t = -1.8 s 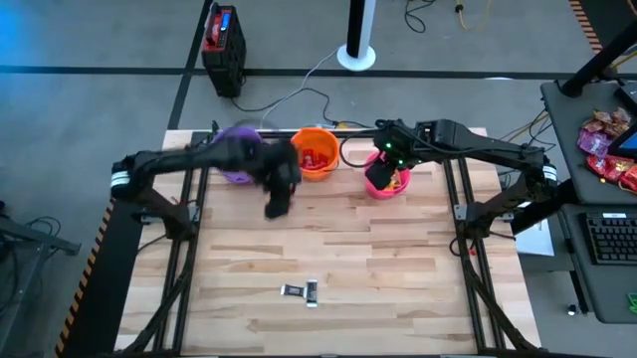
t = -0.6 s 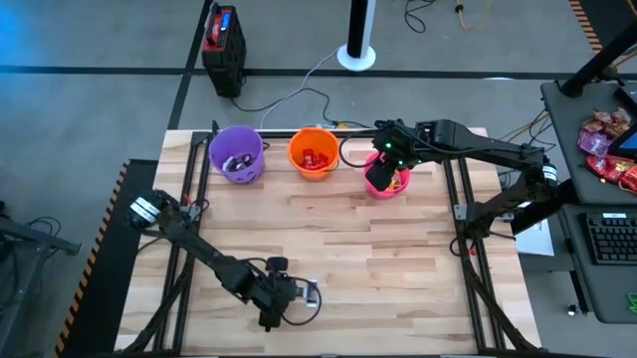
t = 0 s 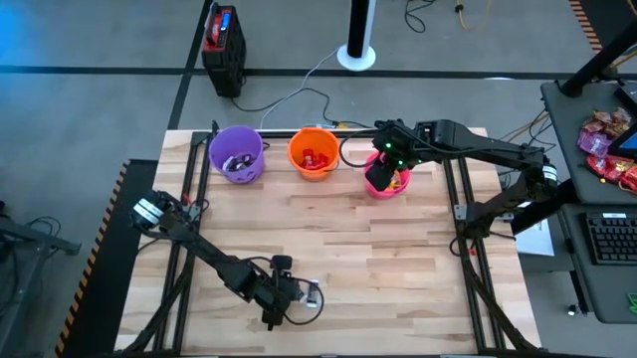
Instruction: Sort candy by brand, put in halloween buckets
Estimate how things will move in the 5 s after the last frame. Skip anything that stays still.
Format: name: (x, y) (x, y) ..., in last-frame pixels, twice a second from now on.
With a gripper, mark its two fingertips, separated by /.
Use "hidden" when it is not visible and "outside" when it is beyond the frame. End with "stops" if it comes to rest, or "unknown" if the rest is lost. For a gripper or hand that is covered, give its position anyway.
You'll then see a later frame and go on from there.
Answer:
brown and silver candy bar: (296, 291) (296, 291) (296, 291) (295, 289) (291, 286) (283, 284) stops
robot's left gripper: (295, 288)/(293, 297) (296, 289)/(293, 298) (300, 285)/(296, 293) (296, 284)/(295, 287) (294, 284)/(294, 284) (282, 279)/(282, 279) (265, 279)/(271, 282) (265, 276)/(275, 281) (274, 280)/(282, 284) (276, 280)/(276, 281) (277, 278)/(277, 278)

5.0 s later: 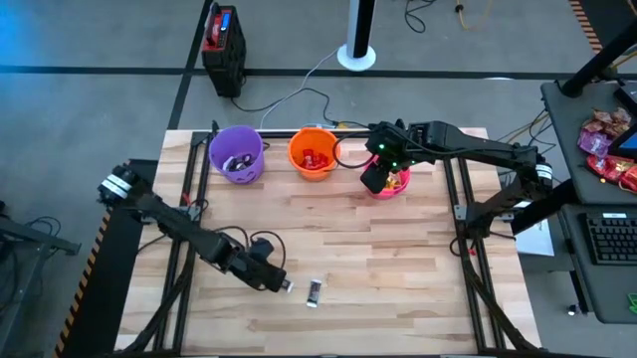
brown and silver candy bar: (282, 283) (276, 251) (266, 199) (268, 190) (271, 191) (272, 191) (273, 192) (279, 210) (288, 237) stops
robot's left gripper: (277, 278)/(277, 278) (274, 255)/(274, 255) (242, 168)/(242, 168) (240, 143)/(240, 143) (273, 192)/(273, 192) (275, 196)/(275, 196) (274, 188)/(274, 188) (282, 206)/(282, 206) (299, 235)/(299, 235) (282, 232)/(284, 240) (287, 233)/(288, 242)
robot's right gripper: (369, 173)/(376, 164) (369, 173)/(376, 164) (367, 172)/(375, 164) (365, 171)/(373, 163) (365, 171)/(372, 163) (366, 174)/(373, 167) (366, 174)/(373, 166) (366, 175)/(374, 167) (366, 175)/(373, 167) (365, 176)/(372, 168) (356, 171)/(363, 163)

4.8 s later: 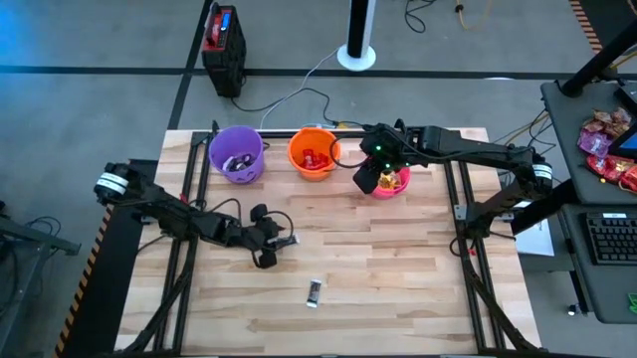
brown and silver candy bar: (287, 241) (288, 240) (289, 240) (289, 244) (290, 245) (292, 245) (290, 245) (288, 243) (293, 236) (298, 229) (301, 220)
robot's left gripper: (286, 231)/(288, 241) (289, 235)/(290, 244) (290, 238)/(291, 243) (293, 244)/(293, 244) (292, 242)/(292, 242) (292, 238)/(292, 238) (283, 244)/(283, 244) (282, 245)/(282, 245) (282, 245)/(282, 245) (285, 249)/(285, 249) (286, 230)/(286, 230)
robot's right gripper: (359, 173)/(366, 165) (355, 170)/(361, 162) (355, 170)/(362, 162) (354, 171)/(361, 162) (351, 177)/(358, 169) (340, 202)/(345, 195) (317, 235)/(323, 231) (303, 243)/(311, 237) (293, 248)/(300, 244) (297, 246)/(297, 245) (312, 221)/(312, 220)

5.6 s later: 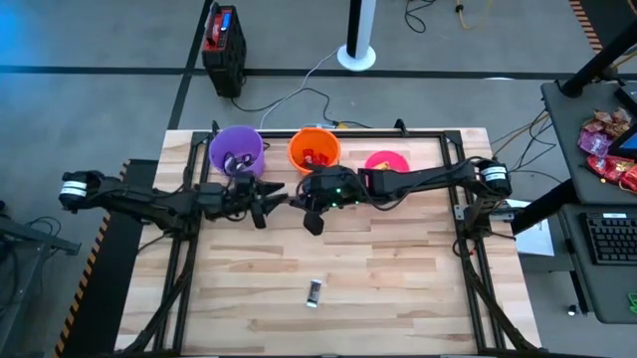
brown and silver candy bar: (294, 201) (294, 198) (294, 197) hidden hidden hidden hidden (239, 162) stops
brown and silver candy bar: (314, 293) (314, 293) (314, 293) (314, 293) (314, 293) (314, 293) (314, 293) (314, 294) (311, 286) (305, 262) (302, 245)
robot's left gripper: (285, 187)/(288, 195) (292, 195)/(293, 203) (290, 190)/(290, 190) (234, 151)/(234, 151) (230, 146)/(234, 149) (240, 153)/(246, 157) (267, 179)/(273, 183) (280, 203)/(284, 207) (282, 192)/(288, 198) (268, 197)/(273, 204) (281, 235)/(282, 240)
robot's right gripper: (291, 202)/(292, 202) (290, 198)/(290, 197) (293, 198)/(296, 192) (299, 196)/(305, 187) (301, 199)/(306, 190) (320, 241)/(318, 230) (327, 281)/(318, 270) (320, 294)/(311, 285) (318, 291)/(315, 287) (314, 271)/(314, 271) (313, 251)/(313, 251)

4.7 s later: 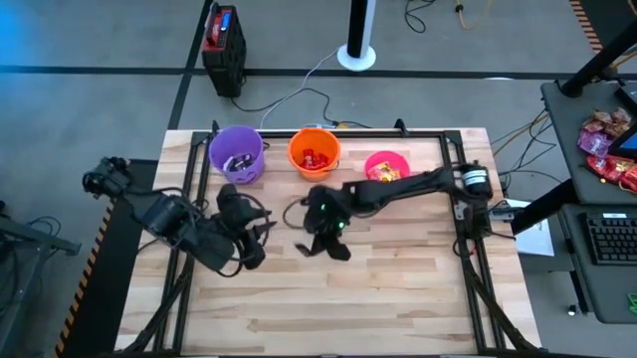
brown and silver candy bar: (303, 250) (302, 242) (298, 237) (299, 236) (302, 236) (300, 230) (295, 219) (275, 197) (233, 159) stops
robot's left gripper: (272, 214)/(275, 221) (284, 231)/(285, 235) (286, 232)/(287, 237) (296, 234)/(296, 239) (305, 236)/(305, 237) (309, 240)/(309, 241) (307, 234)/(307, 235) (268, 182)/(268, 182) (233, 145)/(233, 145) (233, 148)/(239, 149) (230, 164)/(229, 170)
robot's right gripper: (313, 260)/(313, 260) (312, 249)/(312, 249) (306, 242)/(306, 242) (305, 242)/(305, 242) (305, 242)/(305, 242) (307, 243)/(306, 242) (304, 237)/(304, 237) (312, 223)/(312, 221) (311, 220)/(310, 218) (310, 220)/(310, 218) (323, 205)/(322, 203)

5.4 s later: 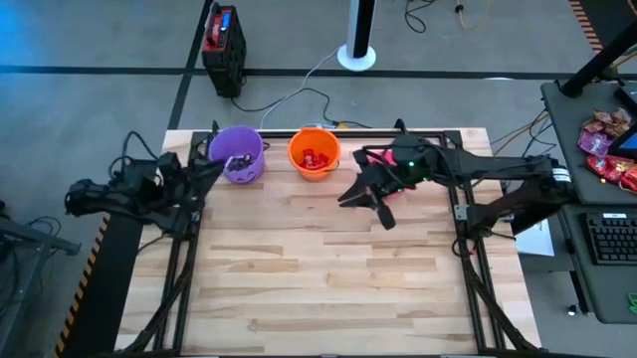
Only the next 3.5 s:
robot's left gripper: (227, 161)/(226, 166) (220, 193)/(217, 200) (240, 204)/(239, 212) (250, 210)/(249, 217) stops
robot's right gripper: (339, 203)/(338, 200) (373, 203)/(372, 200) (409, 207)/(408, 204) (416, 218)/(415, 215) (410, 220)/(408, 217) stops

